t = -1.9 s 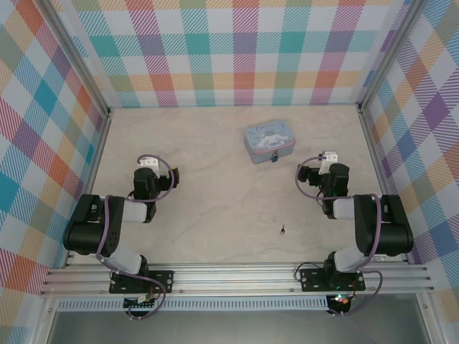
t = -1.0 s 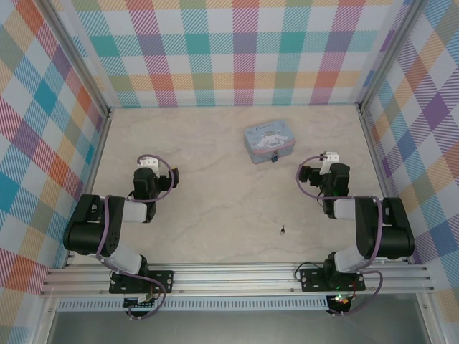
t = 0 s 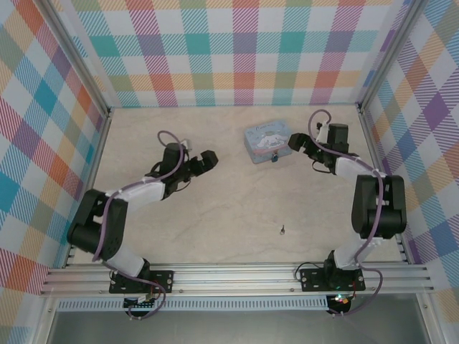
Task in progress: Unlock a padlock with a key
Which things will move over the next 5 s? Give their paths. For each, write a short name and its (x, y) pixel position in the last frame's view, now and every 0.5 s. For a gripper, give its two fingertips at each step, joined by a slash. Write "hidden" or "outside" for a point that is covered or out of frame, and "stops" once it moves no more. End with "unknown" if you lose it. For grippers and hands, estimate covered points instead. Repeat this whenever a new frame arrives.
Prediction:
blue cartoon tin box: (270, 142) (270, 142) (269, 143) (264, 147) (248, 161) (235, 174) stops
small teal padlock: (275, 158) (275, 158) (273, 158) (268, 163) (254, 178) (241, 191) stops
robot's left gripper: (197, 166)/(216, 158) (233, 148)/(247, 140) (249, 148)/(263, 140) (245, 154)/(260, 146) (228, 171)/(244, 163) (212, 184)/(230, 174) (191, 170)/(210, 162) (184, 163)/(206, 158) stops
robot's right gripper: (293, 139)/(311, 147) (286, 127)/(302, 135) (279, 130)/(292, 136) (274, 138)/(286, 142) (255, 153)/(269, 155) (244, 166)/(258, 166) (263, 169)/(280, 171) (278, 219)/(291, 221) (280, 228)/(288, 230) (283, 229)/(288, 230) (285, 230)/(287, 230)

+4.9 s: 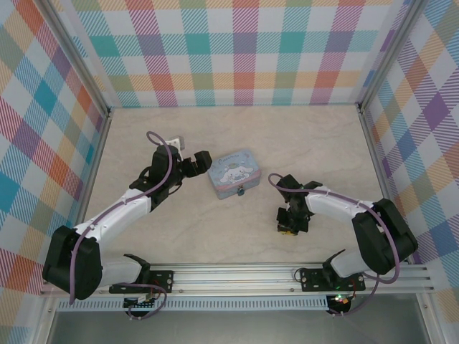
small metal key: (283, 232) (280, 232) hidden hidden hidden hidden (234, 162) (233, 163) (232, 164) (227, 158) (223, 150)
robot's left gripper: (185, 161)/(207, 156) (185, 161)/(207, 156) (190, 163)/(209, 156) (209, 160)/(218, 147) (221, 161)/(227, 147) (232, 160)/(230, 147) (236, 162)/(234, 151) (235, 160)/(234, 156) (234, 157)/(234, 157) (225, 149)/(225, 149) (223, 139)/(223, 139)
robot's right gripper: (284, 230)/(287, 230) (286, 229)/(286, 229) (280, 216)/(280, 216) (258, 176)/(258, 176) (245, 156)/(245, 156) (237, 155)/(237, 156) (235, 153)/(235, 153) (234, 154)/(234, 154) (236, 155)/(236, 156) (243, 148)/(250, 151) (231, 140)/(236, 138)

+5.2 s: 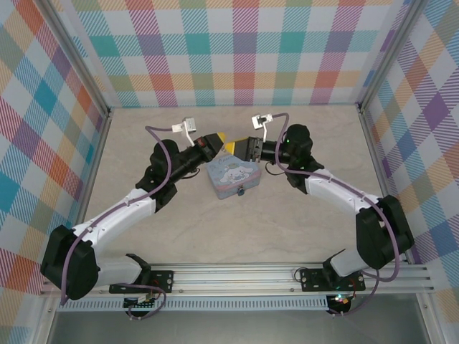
small metal key: (224, 149) (222, 143) (222, 141) (222, 141) (222, 140) (221, 141) (221, 141) (223, 144) (230, 151) (235, 154) (240, 156)
robot's left gripper: (223, 135)/(223, 135) (222, 128)/(222, 128) (222, 127)/(222, 127) (222, 127)/(222, 127) (222, 127)/(222, 127) (222, 128)/(223, 128) (222, 128)/(222, 128) (222, 131)/(223, 131) (209, 131)/(217, 131) (219, 144)/(227, 153) (213, 149)/(227, 155)
robot's right gripper: (226, 142)/(230, 139) (223, 143)/(225, 142) (223, 142)/(225, 141) (223, 139)/(224, 138) (220, 138)/(220, 137) (220, 137)/(220, 137) (221, 136)/(221, 136) (224, 139)/(224, 139) (232, 151)/(232, 151) (233, 158)/(233, 158) (239, 158)/(239, 158)

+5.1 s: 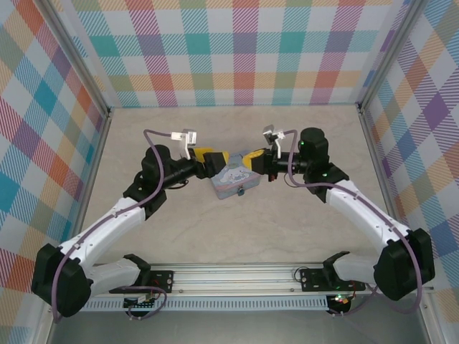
blue cartoon tin box: (235, 174) (235, 174) (233, 174) (225, 170) (214, 166) (211, 166) (212, 168) (214, 171) (217, 173) (220, 175) (222, 176)
small teal padlock: (241, 191) (241, 191) (238, 191) (227, 189) (214, 185) (211, 183) (210, 186) (210, 188) stops
small metal key: (241, 156) (268, 150) (266, 151) (266, 154) (265, 163) (267, 165) (272, 164) (269, 164) (259, 165) (249, 165) (242, 164)
robot's left gripper: (211, 149)/(226, 154) (222, 170)/(239, 168) (221, 173)/(240, 170) (212, 167)/(234, 167) (198, 160)/(221, 159) (214, 150)/(236, 152) (223, 163)/(244, 166) (228, 176)/(249, 178) (224, 168)/(247, 169) (192, 183)/(209, 181) (200, 181)/(213, 180)
robot's right gripper: (244, 156)/(244, 156) (269, 152)/(269, 152) (268, 152)/(268, 152) (269, 153)/(269, 153) (268, 163)/(268, 163) (268, 165)/(268, 165) (276, 166)/(276, 166) (278, 164)/(279, 164) (274, 167)/(274, 167) (256, 170)/(256, 170) (245, 166)/(245, 166)

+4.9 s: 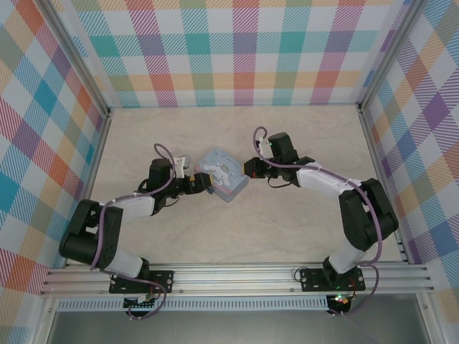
small teal padlock: (210, 190) (210, 190) (212, 190) (214, 191) (216, 192) hidden hidden hidden (220, 194) stops
robot's left gripper: (199, 180)/(212, 179) (205, 184)/(216, 183) (209, 184)/(218, 184) (211, 188)/(220, 187) (213, 188)/(223, 188) (216, 190)/(225, 191) (218, 192)/(226, 192) stops

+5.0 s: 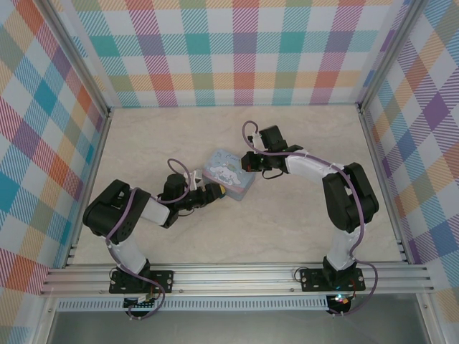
robot's left gripper: (218, 194)/(225, 191) (219, 194)/(225, 191) (222, 195)/(227, 193) (222, 193)/(226, 191) (224, 191)/(228, 189) (224, 193)/(228, 190) (224, 193)/(228, 190) (225, 192)/(229, 190) (225, 194)/(229, 192) (225, 194)/(228, 191) (228, 191)/(230, 189)

